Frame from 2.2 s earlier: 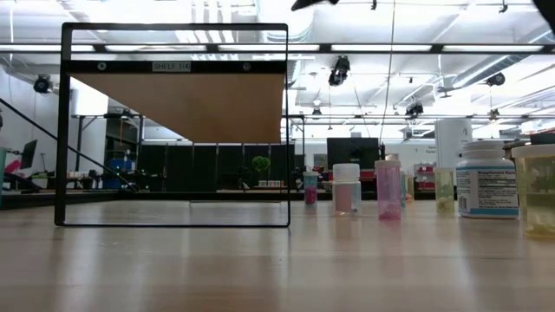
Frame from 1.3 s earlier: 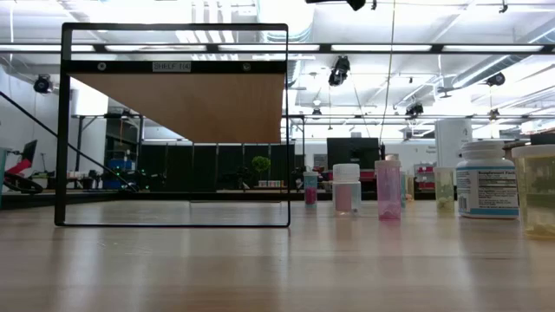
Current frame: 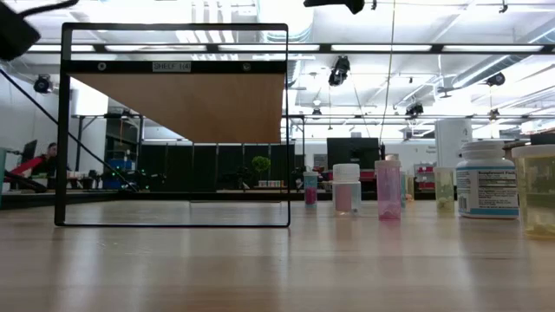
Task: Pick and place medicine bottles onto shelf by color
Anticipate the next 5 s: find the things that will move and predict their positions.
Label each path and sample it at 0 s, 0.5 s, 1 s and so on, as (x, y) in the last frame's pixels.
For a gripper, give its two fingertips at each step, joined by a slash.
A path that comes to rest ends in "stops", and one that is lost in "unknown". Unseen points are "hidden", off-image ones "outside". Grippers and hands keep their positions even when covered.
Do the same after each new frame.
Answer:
clear bottle with blue cap: hidden hidden hidden hidden hidden (185, 24) (176, 32) (169, 45) (171, 62) (172, 67) (173, 68)
robot's left gripper: outside outside outside outside outside (200, 26)/(193, 12) (179, 20)/(171, 4) (180, 52)/(171, 44) (181, 59)/(169, 50) (185, 52)/(170, 40) outside
robot's right gripper: outside/(302, 1) outside/(302, 1) outside/(303, 2) outside/(304, 4) outside/(305, 5) outside/(305, 5) outside/(306, 6) outside/(307, 7) outside/(307, 7) outside/(307, 7) outside/(311, 13)

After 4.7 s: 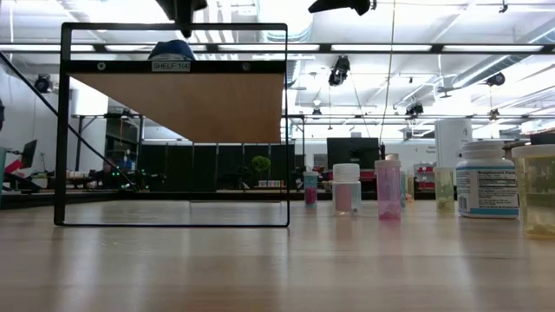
clear bottle with blue cap: (173, 68) (173, 68) (173, 68) (173, 68) (170, 63) (171, 59) (173, 56) (172, 57) (170, 58) stops
robot's left gripper: (186, 37)/(173, 22) outside outside (161, 48)/(160, 47) (169, 67)/(169, 67) (159, 64)/(159, 64) (147, 54)/(147, 54) (157, 65)/(157, 65) (151, 67)/(151, 67) (132, 29)/(132, 29) (154, 44)/(154, 44)
robot's right gripper: outside/(307, 7) (309, 10)/(331, 35) outside/(290, 20) outside/(229, 12) (202, 56)/(202, 56) (207, 58)/(207, 58) (212, 41)/(212, 41) (198, 54)/(198, 54) (199, 54)/(199, 54) (199, 48)/(199, 48) (191, 59)/(191, 59)

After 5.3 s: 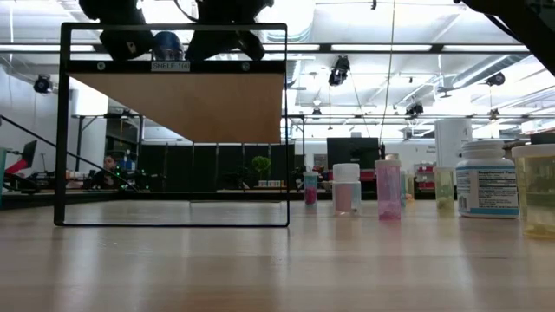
teal pill vial: (399, 189) (399, 189) (399, 189) (399, 189) (399, 189) (399, 189) (397, 189) (374, 151) (321, 55) (270, 33) (245, 56)
robot's left gripper: (156, 49)/(156, 49) (139, 58)/(139, 58) (146, 7)/(146, 7) outside outside outside outside (162, 1)/(162, 1) (163, 2)/(163, 2) (166, 1)/(166, 1) outside
robot's right gripper: (191, 60)/(191, 60) (181, 57)/(181, 57) (230, 31)/(230, 31) (322, 76)/(322, 76) (377, 129)/(384, 129) (384, 163)/(405, 162) (390, 179)/(408, 178) (384, 168)/(395, 168) (318, 41)/(325, 49) (271, 15)/(277, 25) (240, 62)/(247, 67)

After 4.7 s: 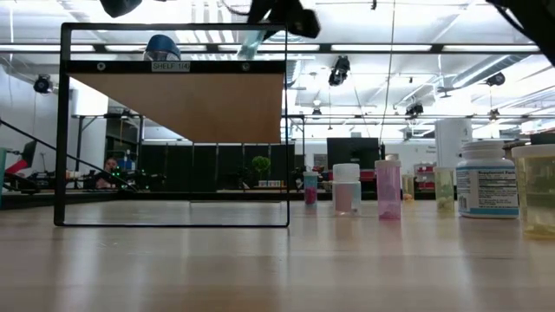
teal pill vial: (251, 43) (241, 64) hidden hidden hidden hidden hidden hidden hidden hidden hidden
robot's left gripper: (168, 0)/outside outside outside outside outside outside outside outside outside outside outside
robot's right gripper: (252, 32)/(259, 42) (234, 62)/(241, 68) (227, 73)/(236, 79) (221, 75)/(238, 86) (256, 31)/(262, 41) (241, 91)/(241, 91) (233, 96)/(233, 96) (262, 31)/(262, 31) (348, 105)/(348, 105) (373, 136)/(383, 135) (391, 154)/(412, 147)

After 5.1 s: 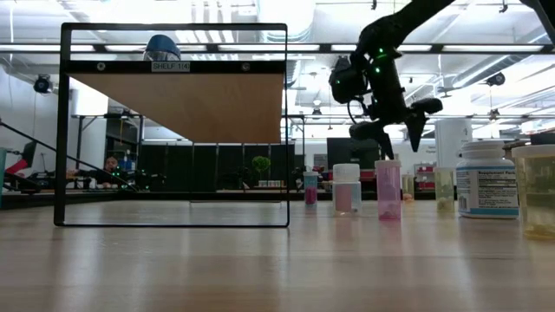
yellow vial with orange pills: (408, 188) (408, 188) (406, 188) (370, 150) (334, 113) (313, 90) hidden hidden hidden hidden hidden
robot's right gripper: (394, 156)/(415, 148) (397, 174)/(418, 166) (401, 180)/(414, 175) (400, 174)/(407, 172) (333, 98)/(338, 101) (297, 88)/(300, 92) (277, 93)/(280, 96) (274, 104)/(277, 106) (272, 104)/(276, 107) (268, 94)/(274, 99) (289, 91)/(290, 93)

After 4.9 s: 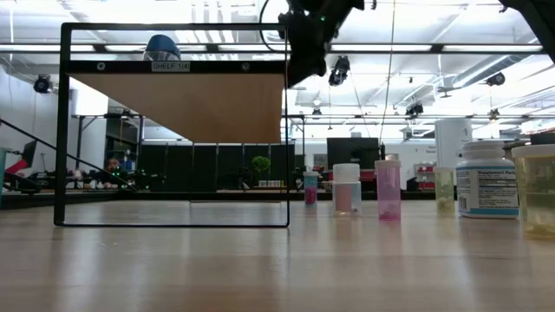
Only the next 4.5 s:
robot's right gripper: (286, 82)/(289, 86) (281, 114)/(281, 114) (279, 120)/(279, 120) (280, 118)/(280, 118) (298, 98)/(298, 98) (328, 130)/(330, 132) (315, 159)/(322, 162) (309, 168)/(315, 169) (308, 175)/(314, 175) (308, 180)/(314, 181)

